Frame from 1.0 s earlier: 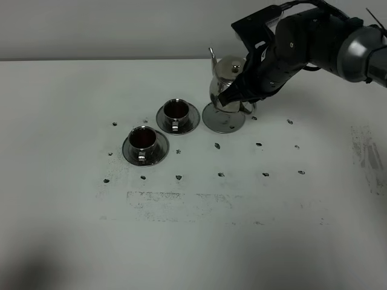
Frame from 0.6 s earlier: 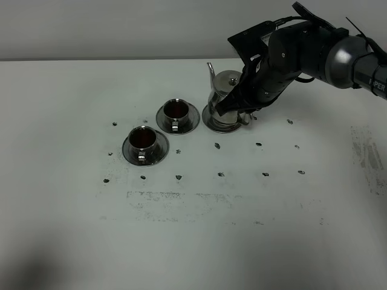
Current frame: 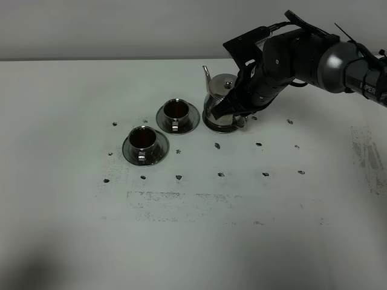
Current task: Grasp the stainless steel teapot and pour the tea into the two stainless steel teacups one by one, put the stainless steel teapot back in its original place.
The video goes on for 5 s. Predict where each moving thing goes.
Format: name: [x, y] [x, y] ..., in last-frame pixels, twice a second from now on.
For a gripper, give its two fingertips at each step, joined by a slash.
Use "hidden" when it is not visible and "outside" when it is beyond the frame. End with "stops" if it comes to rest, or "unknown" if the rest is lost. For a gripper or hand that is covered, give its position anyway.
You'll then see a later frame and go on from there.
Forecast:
black robot gripper: [232, 114]/[238, 115] [232, 114]/[238, 115] [230, 115]/[238, 117] [223, 110]/[240, 113] [236, 95]/[253, 102] [303, 139]/[313, 162] [371, 183]/[373, 221] outside outside outside outside

